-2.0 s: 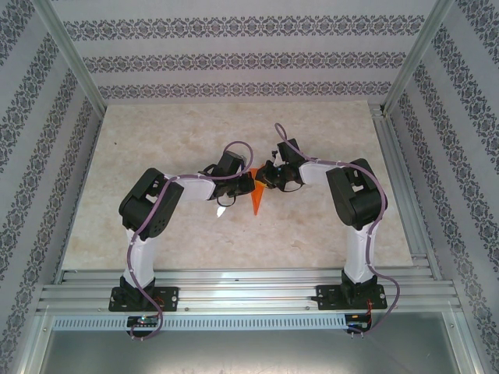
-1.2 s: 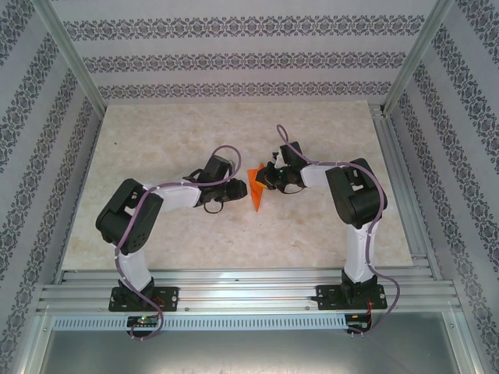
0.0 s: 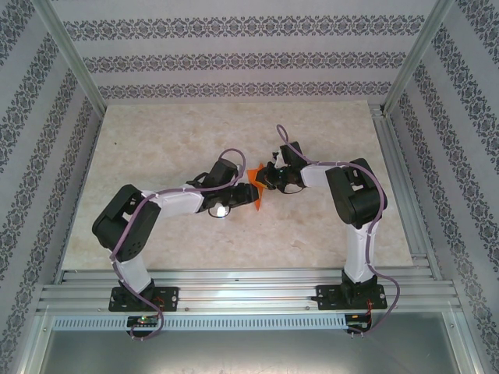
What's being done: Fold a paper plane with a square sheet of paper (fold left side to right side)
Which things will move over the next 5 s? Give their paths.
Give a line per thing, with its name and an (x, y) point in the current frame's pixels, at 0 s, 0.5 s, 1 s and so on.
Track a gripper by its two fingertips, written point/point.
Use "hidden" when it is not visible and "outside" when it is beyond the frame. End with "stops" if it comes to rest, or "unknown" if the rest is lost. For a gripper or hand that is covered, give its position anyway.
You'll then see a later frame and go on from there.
robot's left gripper: (248, 200)/(257, 197) (257, 197)/(265, 193) (259, 200)/(259, 200) stops
robot's right gripper: (255, 181)/(256, 183) (255, 181)/(256, 183) (255, 181)/(256, 183) (256, 180)/(258, 182) (267, 167)/(268, 169) (256, 192)/(257, 193) (256, 188)/(257, 189) (258, 180)/(259, 181) (258, 175)/(260, 176) (264, 160)/(266, 162) (275, 151)/(277, 153)

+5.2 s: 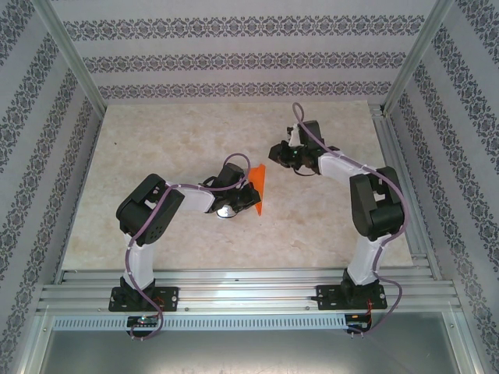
robot's left gripper: (259, 202)/(260, 202) (259, 202)/(259, 202) (244, 206)/(249, 204) (255, 196)/(255, 196) (260, 197)/(260, 197) (259, 201)/(259, 201) (260, 202)/(260, 202) (261, 202)/(261, 202) (261, 203)/(261, 203) (273, 173)/(279, 170) (267, 181)/(270, 180)
robot's right gripper: (268, 156)/(270, 157) (255, 182)/(256, 183) (255, 183)/(257, 184) (255, 183)/(257, 184) (255, 183)/(256, 184) (255, 182)/(257, 183) (269, 186)/(269, 187) (262, 203)/(262, 203) (267, 202)/(267, 203) (283, 199)/(284, 200) (283, 200)/(285, 201)

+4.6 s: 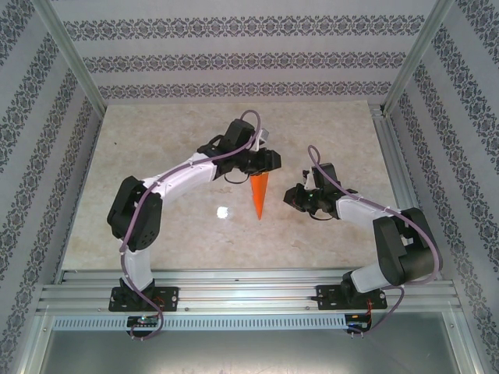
robot's left gripper: (275, 169)/(281, 166) (264, 182)/(267, 181) (261, 185)/(264, 185) stops
robot's right gripper: (283, 200)/(285, 201) (283, 201)/(285, 202) (273, 202)/(275, 203) (257, 202)/(258, 203) (253, 203)/(254, 204) (252, 204)/(253, 205) (251, 210)/(252, 211) (248, 213)/(250, 214) (251, 226)/(254, 227) (253, 207)/(256, 208) (252, 211)/(255, 212)

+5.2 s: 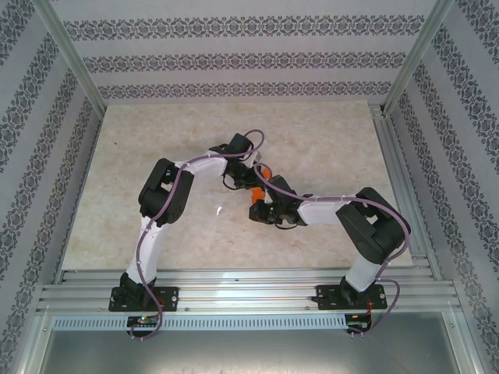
orange folded paper: (259, 188) (258, 188) (257, 188) (261, 190) (271, 194) (279, 198) (276, 198) stops
robot's left gripper: (261, 187)/(262, 187) (257, 181)/(264, 179) (202, 166)/(214, 159) (192, 184)/(204, 177) (194, 184)/(206, 177) (226, 186)/(238, 180) (237, 168)/(249, 162) (225, 178)/(236, 171) (252, 176)/(261, 172) (256, 179)/(261, 177) (256, 179)/(261, 177)
robot's right gripper: (250, 216)/(253, 217) (263, 205)/(270, 206) (252, 190)/(264, 188) (256, 191)/(264, 189) (278, 186)/(278, 186) (285, 196)/(287, 196) (284, 184)/(284, 184) (272, 199)/(272, 199) (276, 197)/(279, 199) (279, 189)/(287, 190) (272, 203)/(282, 203)

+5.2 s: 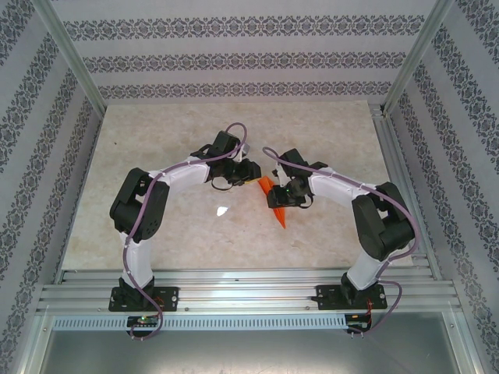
orange folded paper: (273, 199) (270, 200) (268, 200) (268, 200) (268, 200) (268, 200) (268, 200) (268, 200) (272, 189) (275, 180) (274, 179)
robot's left gripper: (256, 180)/(261, 177) (255, 181)/(260, 179) (254, 181)/(258, 179) (259, 188)/(259, 188) (261, 200)/(261, 200) (261, 201)/(261, 201) (261, 201)/(261, 201) (259, 201)/(261, 200) (222, 171)/(232, 166) (212, 186)/(223, 181) (212, 186)/(223, 181)
robot's right gripper: (270, 205)/(280, 204) (271, 205)/(276, 205) (270, 210)/(275, 209) (269, 210)/(275, 209) (271, 210)/(275, 209) (274, 209)/(274, 209) (272, 206)/(275, 206) (272, 203)/(272, 203) (274, 185)/(274, 185) (274, 184)/(277, 184) (269, 183)/(276, 183)

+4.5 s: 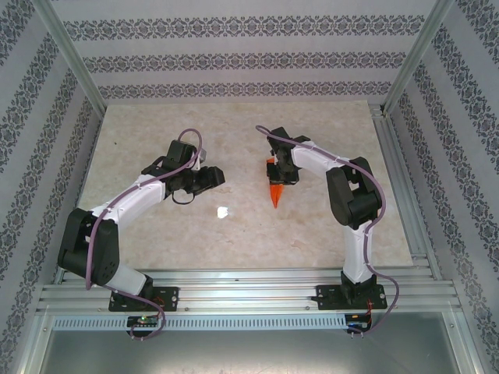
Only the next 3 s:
robot's left gripper: (212, 186)/(223, 181) (212, 186)/(223, 181) (212, 188)/(223, 183) (207, 184)/(220, 178) (145, 174)/(168, 164) (130, 185)/(158, 180) (146, 179)/(172, 179)
robot's right gripper: (274, 184)/(277, 184) (269, 183)/(276, 183) (268, 184)/(276, 183) (269, 173)/(280, 173) (309, 161)/(337, 162) (339, 180)/(366, 187) (329, 165)/(355, 168)

